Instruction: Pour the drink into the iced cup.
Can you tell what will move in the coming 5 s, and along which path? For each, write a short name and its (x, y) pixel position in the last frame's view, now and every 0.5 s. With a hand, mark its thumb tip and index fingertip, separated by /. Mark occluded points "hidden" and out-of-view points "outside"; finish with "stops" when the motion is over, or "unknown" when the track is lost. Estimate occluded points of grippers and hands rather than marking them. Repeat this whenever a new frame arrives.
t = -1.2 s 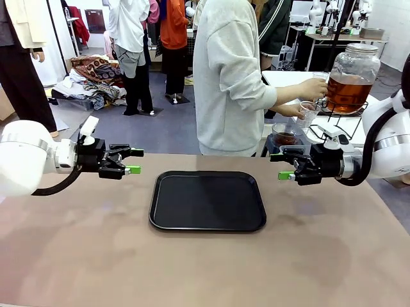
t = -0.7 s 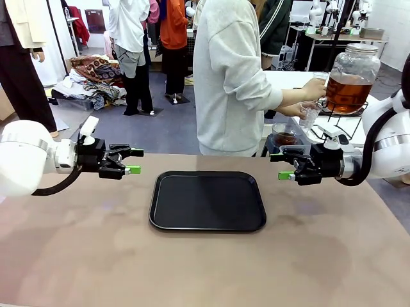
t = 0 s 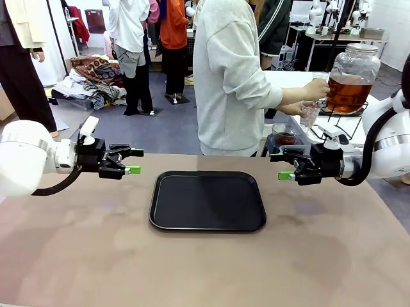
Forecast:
clear plastic cup with ice: (309, 115) (309, 115) (309, 115) (309, 114) (309, 114) (308, 114) (308, 114) (303, 114) (293, 110) (292, 96) (304, 98)
hand on the left: (305, 116)/(316, 107) (305, 115)/(316, 107) (304, 114)/(316, 107) (304, 114)/(316, 107) (304, 113)/(316, 107) (304, 113)/(316, 107) (303, 112)/(315, 107) (298, 112)/(310, 107) (289, 109)/(300, 104) (291, 96)/(299, 89) (302, 98)/(309, 92)
hand on the right: (325, 94)/(329, 89) (326, 94)/(330, 89) (326, 94)/(330, 89) (326, 94)/(331, 89) (327, 94)/(331, 89) (324, 93)/(329, 88) (322, 92)/(326, 86) (321, 88)/(326, 83) (309, 100)/(313, 97) (270, 139)/(269, 146) (265, 143)/(264, 149)

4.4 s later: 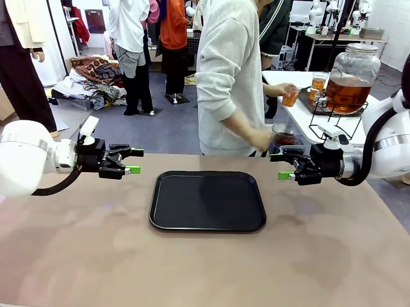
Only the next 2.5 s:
clear plastic cup with ice: (290, 96) (302, 98) (314, 99) (322, 100) stops
hand on the left: (289, 95)/(297, 89) (300, 97)/(307, 91) (311, 99)/(317, 93) (300, 104)/(303, 101) (266, 111)/(263, 115) outside
hand on the right: (271, 139)/(270, 146) (266, 142)/(265, 149) (261, 145)/(259, 151) (259, 145)/(257, 150) (262, 139)/(260, 145) (265, 138)/(262, 143)

